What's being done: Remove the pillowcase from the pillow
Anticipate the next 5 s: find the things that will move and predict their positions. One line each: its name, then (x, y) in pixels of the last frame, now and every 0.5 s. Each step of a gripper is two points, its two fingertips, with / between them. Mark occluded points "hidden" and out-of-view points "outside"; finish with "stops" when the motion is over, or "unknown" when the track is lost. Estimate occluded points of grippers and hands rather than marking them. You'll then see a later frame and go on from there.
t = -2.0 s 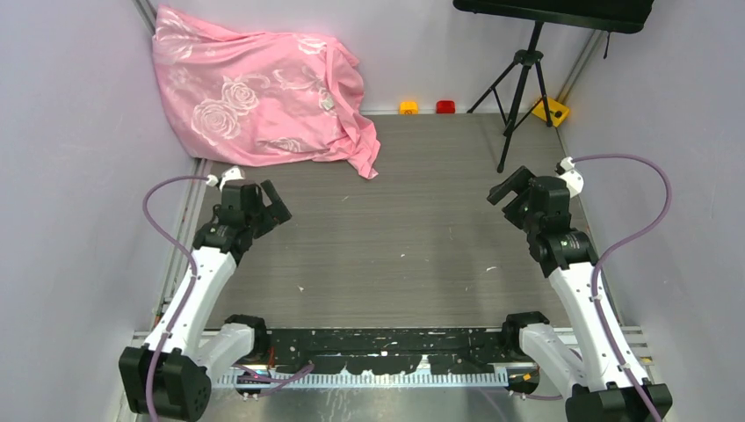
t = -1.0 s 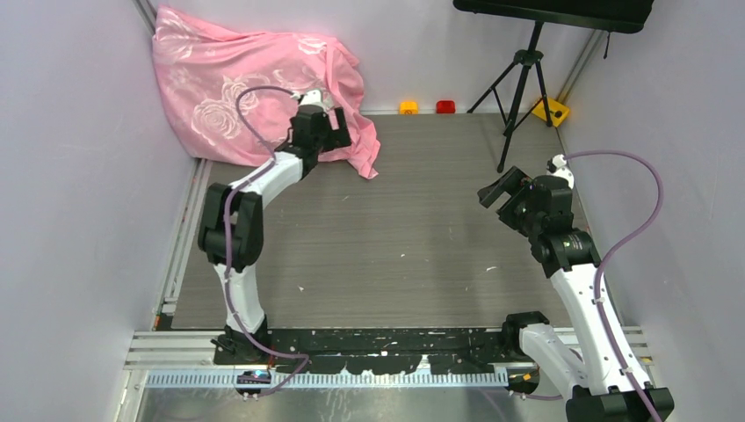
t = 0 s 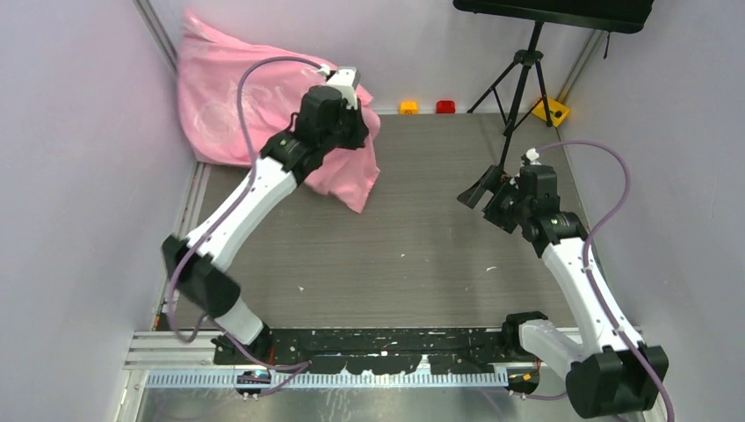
pink pillowcase: (270, 112) (339, 265) (340, 267) (340, 258) (343, 214) (341, 214) (342, 213) (340, 207) stops
robot's left gripper: (369, 131)/(370, 131) (374, 177)/(395, 181) (326, 219)/(350, 224) (324, 230)/(347, 234) (375, 234)/(399, 248) (369, 247)/(398, 261) (365, 247)/(366, 247) (373, 230)/(373, 230) (376, 227)/(377, 227) (365, 229)/(380, 235) (389, 239)/(413, 255)
robot's right gripper: (459, 198)/(483, 215) (433, 210)/(458, 223) (417, 254)/(445, 261) (419, 241)/(419, 241) (407, 152)/(407, 152) (418, 160)/(441, 175) (445, 235)/(473, 248) (426, 260)/(453, 273) (426, 245)/(444, 257) (436, 236)/(436, 236) (417, 201)/(417, 201)

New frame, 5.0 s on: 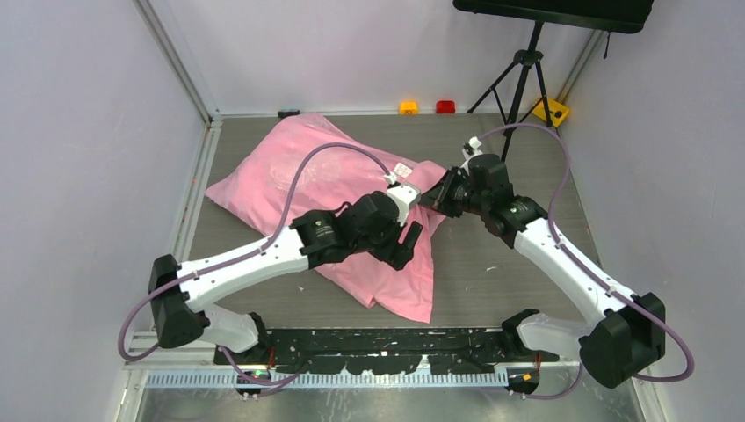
pink pillowcase: (336, 210) (336, 210) (336, 208) (333, 204) (333, 203) (332, 203) (328, 202) (327, 198) (341, 195) (361, 194) (367, 199)
cream and yellow pillow: hidden hidden hidden (329, 200) (329, 200) (329, 200) (329, 200) (329, 200) (351, 202) (376, 198) (380, 202)
robot's left gripper: (389, 239)/(413, 255) (408, 238)/(433, 250) (409, 235)/(410, 236) (386, 213)/(386, 214) (367, 208)/(368, 208) (355, 204)/(356, 204) (328, 198)/(329, 197) (310, 206)/(311, 206) (297, 197)/(297, 197) (280, 187)/(309, 179) (255, 227)/(278, 200)
robot's right gripper: (417, 201)/(418, 201) (414, 202)/(414, 202) (423, 199)/(423, 199) (420, 201)/(441, 213) (422, 238)/(439, 247) (394, 227)/(413, 245) (391, 209)/(409, 229) (389, 220)/(404, 238) (408, 216)/(408, 217) (447, 203)/(447, 204) (450, 217)/(451, 218)

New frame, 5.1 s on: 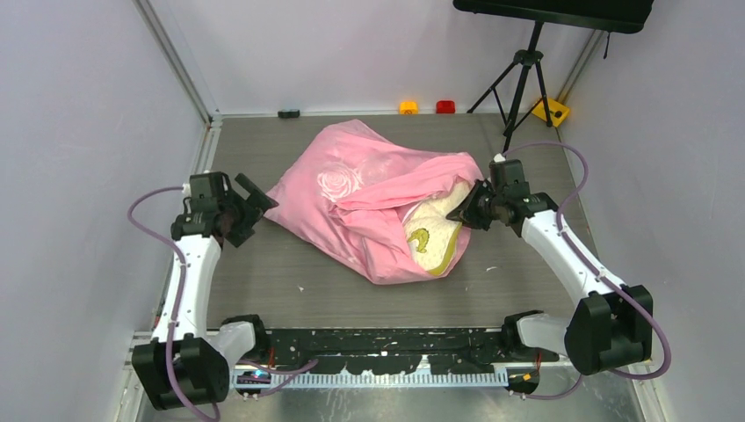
pink pillowcase: (368, 199) (368, 199) (368, 199) (368, 199) (365, 192) (370, 197) (363, 197) (360, 193) (352, 206) (334, 202) (324, 200)
cream and yellow pillow: (381, 203) (381, 203) (381, 203) (381, 203) (392, 196) (403, 202) (396, 202) (395, 198) (375, 211) (353, 211) (343, 213)
robot's left gripper: (254, 230)/(276, 203) (272, 242)/(281, 215) (266, 225)/(270, 197) (264, 217)/(264, 207) (247, 201)/(247, 200) (247, 209)/(247, 208) (233, 206)/(233, 205) (229, 198)/(229, 197) (234, 181)/(239, 162) (292, 190)/(323, 177) (365, 231)/(398, 252)
robot's right gripper: (451, 218)/(451, 218) (450, 218)/(451, 219) (449, 216)/(450, 217) (449, 217)/(450, 218) (466, 200)/(466, 201) (492, 204)/(492, 205) (470, 206)/(470, 207) (501, 189)/(502, 190) (462, 208)/(463, 209) (429, 223)/(430, 224) (414, 224)/(441, 236)

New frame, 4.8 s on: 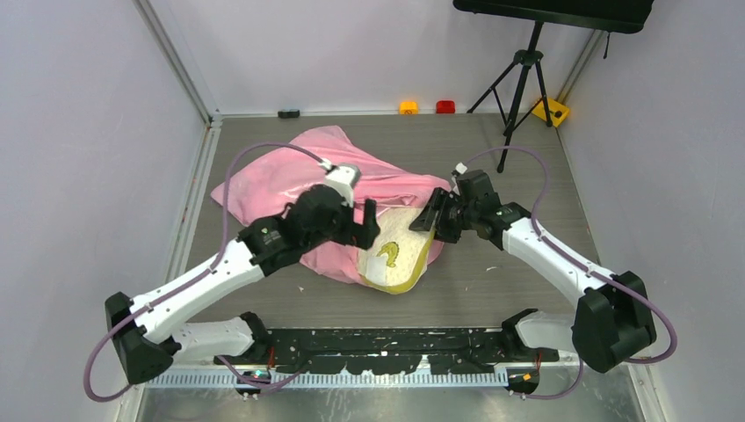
pink pillowcase: (324, 200) (325, 200) (327, 199) (323, 203) (317, 205) (312, 200) (318, 212) (319, 215) (315, 214) (316, 219) (321, 222)
cream and yellow pillow: (342, 212) (344, 213) (347, 214) (340, 216) (334, 218) (333, 213) (339, 217) (342, 214) (341, 213) (347, 220) (354, 228)
robot's left gripper: (346, 218)/(379, 229) (387, 239)/(418, 266) (391, 251)/(418, 274) (378, 260)/(379, 260) (367, 258)/(368, 258) (345, 235)/(346, 236) (356, 230)/(357, 231) (361, 213)/(362, 213) (382, 209)/(383, 209) (391, 221)/(405, 225) (348, 206)/(385, 215)
robot's right gripper: (411, 227)/(425, 235) (451, 213)/(481, 229) (468, 225)/(497, 244) (429, 234)/(453, 241) (440, 219)/(452, 223) (443, 219)/(449, 221) (420, 217)/(428, 221) (426, 214)/(450, 224) (432, 179)/(451, 198) (420, 200)/(425, 206) (430, 235)/(431, 236)

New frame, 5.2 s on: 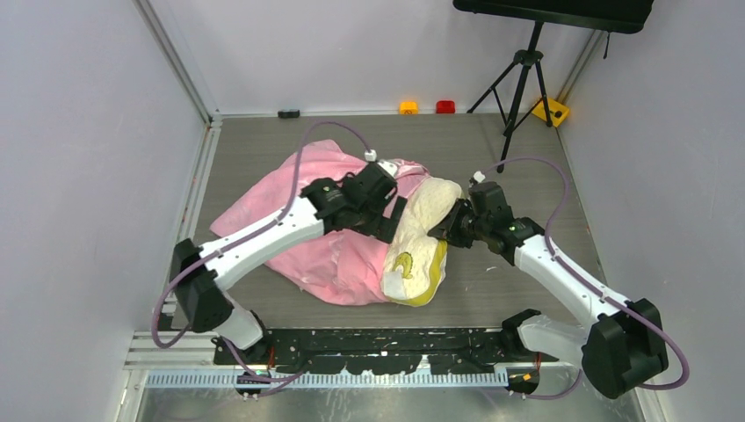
pink pillowcase: (322, 223) (328, 223) (356, 210) (366, 201) (361, 199) (361, 199) (361, 199) (361, 199) (357, 202) (349, 208) (338, 220)
cream and yellow pillow: (356, 230) (376, 229) (401, 221) (406, 216) (403, 217) (403, 218) (403, 219) (403, 219) (412, 224) (427, 235) (434, 242)
robot's left gripper: (355, 219)/(390, 233) (336, 227)/(359, 233) (298, 222)/(314, 215) (283, 214)/(313, 200) (259, 227)/(279, 198) (270, 228)/(284, 198) (277, 229)/(288, 199) (293, 235)/(300, 205) (286, 216)/(286, 215) (250, 205)/(250, 204) (219, 216)/(219, 215)
robot's right gripper: (430, 235)/(432, 236) (447, 232)/(448, 233) (490, 218)/(492, 220) (472, 224)/(474, 225) (474, 230)/(475, 231) (473, 235)/(475, 236) (473, 239)/(475, 240) (473, 238)/(475, 239) (486, 235)/(488, 236) (520, 234)/(522, 235) (532, 234)/(534, 236)

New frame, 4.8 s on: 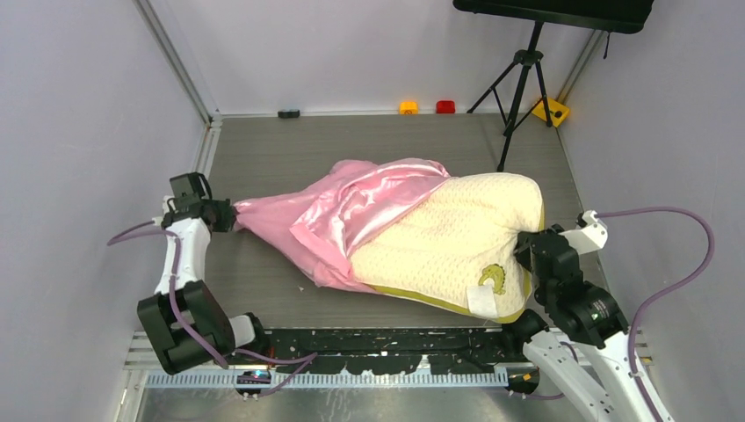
pink pillowcase: (341, 217) (330, 226) (318, 231) (295, 226) (282, 223) (275, 224) (275, 224) (276, 223) (279, 222) stops
cream and yellow pillow: (428, 240) (446, 245) (467, 249) (441, 232) (411, 220) (419, 227) (419, 227) (433, 221) (460, 207) (470, 204) (474, 212)
robot's left gripper: (233, 215)/(233, 214) (206, 222)/(206, 221) (189, 227)/(189, 226) (210, 210)/(211, 203) (238, 197)/(260, 171) (268, 214)/(299, 203) (280, 234)/(311, 225) (282, 244)/(306, 231) (274, 245)/(298, 231) (275, 233)/(308, 227) (328, 225)/(329, 224)
robot's right gripper: (525, 235)/(527, 236) (544, 236)/(546, 238) (574, 242)/(576, 244) (516, 228)/(518, 230) (476, 210)/(507, 222) (474, 192)/(508, 201) (405, 235)/(437, 231) (389, 260)/(417, 246) (445, 213)/(445, 213) (464, 194)/(465, 194) (467, 204)/(468, 204)

